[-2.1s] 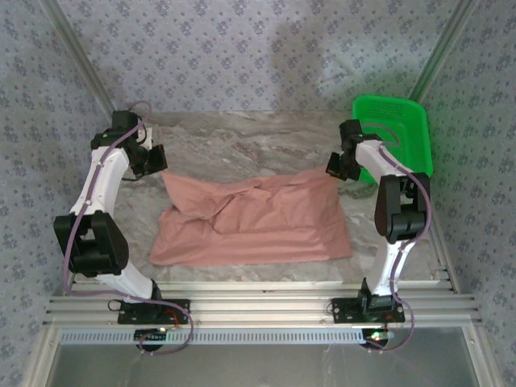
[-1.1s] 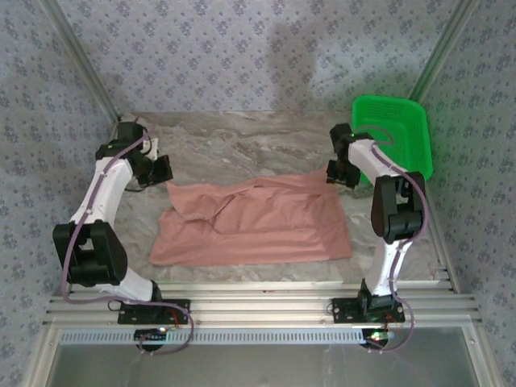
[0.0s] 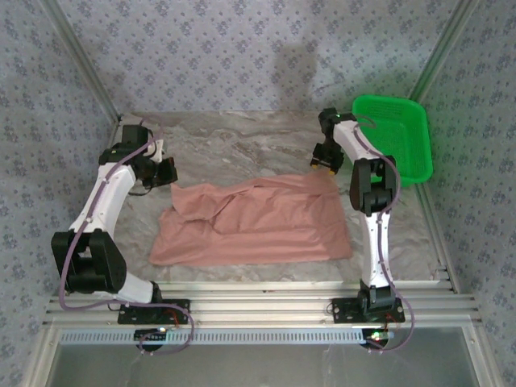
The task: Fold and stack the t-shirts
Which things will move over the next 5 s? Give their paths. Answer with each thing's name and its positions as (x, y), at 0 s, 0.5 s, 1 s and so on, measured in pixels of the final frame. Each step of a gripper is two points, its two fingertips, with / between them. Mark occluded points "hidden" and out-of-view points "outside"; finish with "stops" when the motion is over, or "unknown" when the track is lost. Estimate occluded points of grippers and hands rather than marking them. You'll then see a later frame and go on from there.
pink t-shirt: (255, 222) (255, 222) (255, 221) (255, 220) (255, 220) (254, 218) (251, 214) (245, 202) (241, 193) (243, 188) (244, 182)
robot's left gripper: (175, 178)/(175, 178) (174, 178)/(174, 178) (174, 178)/(174, 178) (174, 178)/(174, 178) (174, 178)/(174, 178) (174, 179)/(174, 179) (159, 150)/(159, 150) (152, 123)/(152, 123) (164, 103)/(164, 103) (168, 87)/(168, 87) (167, 89)/(167, 89)
robot's right gripper: (317, 168)/(329, 172) (318, 169)/(329, 174) (319, 166)/(330, 172) (317, 164)/(328, 171) (318, 162)/(328, 168) (321, 165)/(321, 165) (321, 154)/(321, 154) (326, 150)/(326, 150) (326, 145)/(327, 145) (326, 140)/(327, 141) (328, 138)/(328, 138)

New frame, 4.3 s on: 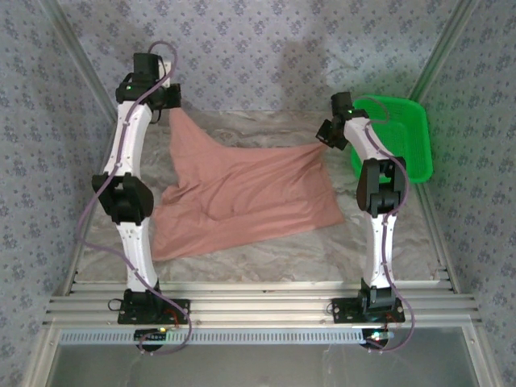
pink t-shirt: (243, 193) (244, 179) (245, 187) (246, 196) (248, 202) (247, 201) (245, 193) (245, 190) (248, 199) stops
robot's left gripper: (173, 98)/(173, 98) (166, 82)/(166, 82) (164, 108)/(164, 108) (167, 162)/(167, 162) (175, 188)/(175, 188) (171, 192)/(171, 192) (161, 123)/(161, 123) (183, 106)/(183, 106) (227, 190)/(233, 190) (190, 174)/(206, 162) (204, 177)/(215, 167)
robot's right gripper: (326, 142)/(326, 142) (328, 139)/(328, 139) (332, 138)/(333, 138) (335, 148)/(336, 148) (335, 158)/(335, 158) (335, 162)/(335, 163) (331, 142)/(332, 142) (330, 145)/(330, 145) (334, 159)/(335, 159) stops

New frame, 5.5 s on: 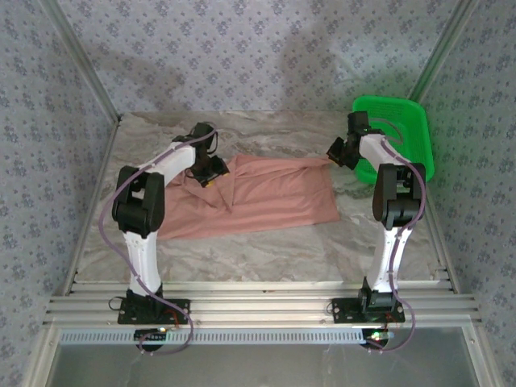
robot's left gripper: (212, 182)/(224, 175) (220, 175)/(229, 169) (245, 172)/(247, 171) (248, 187)/(265, 183) (225, 219)/(236, 206) (227, 218)/(233, 207) (234, 207)/(240, 196) (232, 216)/(238, 207) (234, 210)/(237, 205) (217, 194)/(217, 194) (171, 136)/(171, 136)
robot's right gripper: (333, 160)/(333, 160) (333, 161)/(333, 161) (335, 163)/(336, 163) (336, 164)/(336, 164) (335, 164)/(336, 164) (335, 164)/(336, 165) (335, 164)/(336, 165) (337, 164)/(338, 164) (338, 164)/(338, 165) (338, 163)/(339, 164) (340, 139)/(340, 140)

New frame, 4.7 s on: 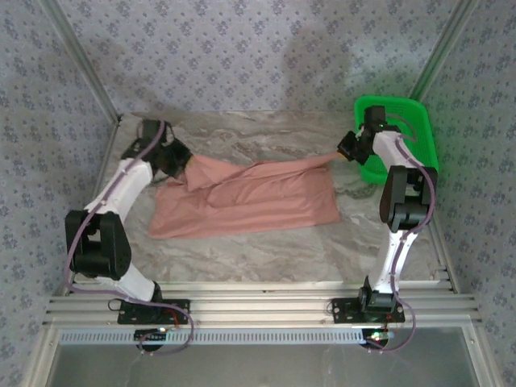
pink t-shirt: (248, 198) (246, 185) (245, 165) (246, 172) (246, 178) (245, 181) stops
robot's left gripper: (191, 159)/(191, 159) (171, 128)/(171, 128) (169, 97)/(169, 97) (173, 113)/(173, 113) (152, 155)/(152, 155) (158, 180)/(158, 180) (158, 190)/(158, 190) (155, 197)/(160, 189) (140, 167)/(152, 153) (161, 179)/(174, 169) (166, 175)/(176, 170)
robot's right gripper: (340, 153)/(341, 154) (338, 137)/(339, 138) (337, 132)/(337, 132) (337, 134)/(337, 135) (337, 151)/(337, 151) (336, 161)/(337, 161) (333, 169)/(334, 169) (331, 170)/(338, 175) (326, 150)/(344, 159) (298, 174)/(316, 179) (297, 194)/(309, 197)

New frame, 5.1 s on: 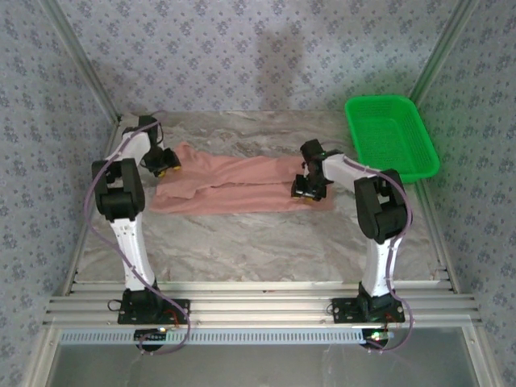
pink t-shirt: (242, 183) (242, 190) (242, 196) stops
robot's left gripper: (166, 173)/(176, 169) (168, 168)/(182, 162) (156, 153)/(172, 139) (174, 199)/(181, 185) (184, 199)/(188, 187) (182, 188)/(187, 177) (183, 183)/(187, 171) (178, 167)/(182, 154) (177, 207)/(180, 199) (178, 200)/(180, 193) (179, 192)/(180, 185)
robot's right gripper: (296, 198)/(307, 200) (281, 224)/(292, 227) (274, 216)/(295, 224) (279, 197)/(303, 202) (282, 196)/(306, 202) (284, 201)/(308, 206) (285, 202)/(308, 207) (286, 205)/(309, 210) (286, 205)/(310, 211) (286, 206)/(310, 211) (283, 204)/(306, 209)

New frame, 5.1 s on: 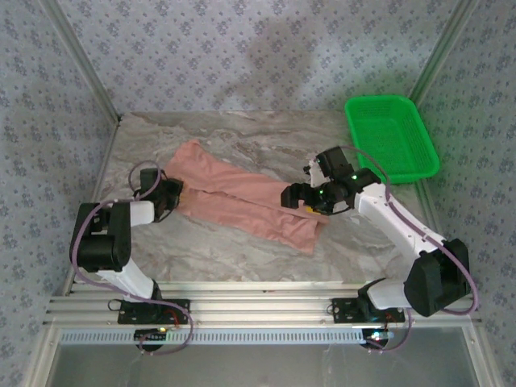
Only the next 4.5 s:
robot's left gripper: (179, 191)/(180, 185) (186, 185)/(187, 179) (187, 185)/(187, 185) (187, 189)/(189, 184) (188, 189)/(191, 182) (190, 184)/(191, 184) (188, 185)/(188, 185) (185, 190)/(185, 190) (184, 203)/(187, 197) (156, 199)/(162, 185)

